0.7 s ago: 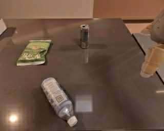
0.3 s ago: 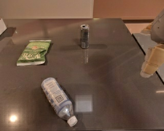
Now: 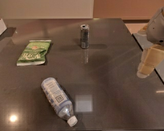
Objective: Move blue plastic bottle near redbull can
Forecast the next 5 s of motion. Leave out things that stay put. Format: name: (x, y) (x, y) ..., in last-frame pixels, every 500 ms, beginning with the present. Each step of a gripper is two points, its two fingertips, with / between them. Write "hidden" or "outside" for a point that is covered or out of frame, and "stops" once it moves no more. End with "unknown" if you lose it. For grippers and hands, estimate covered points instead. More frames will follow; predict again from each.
clear plastic bottle with blue label: (58, 100) (58, 100) (58, 100) (58, 100) (58, 100) (58, 100) (58, 100) (58, 100) (58, 100) (63, 92) (71, 84)
robot gripper: (141, 76)/(139, 34) (121, 77)/(125, 35) (105, 78)/(112, 37) (89, 80)/(100, 40) (74, 82)/(87, 43) (60, 97)/(85, 61) (52, 106)/(82, 71) (48, 112)/(79, 79) (52, 113)/(77, 85) (63, 107)/(71, 91) (71, 100)/(78, 84)

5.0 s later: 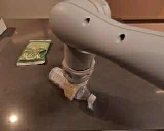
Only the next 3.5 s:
clear plastic bottle with blue label: (71, 84) (83, 68) (89, 58) (94, 50) (94, 47) (94, 47) (94, 48) (95, 48)
robot gripper: (71, 100)/(78, 84) (83, 83)/(89, 69) (91, 71)/(96, 58) (98, 61)/(101, 50) (99, 57)/(102, 47) (99, 56)/(101, 46) (100, 55)/(101, 46) (100, 55)/(101, 46)

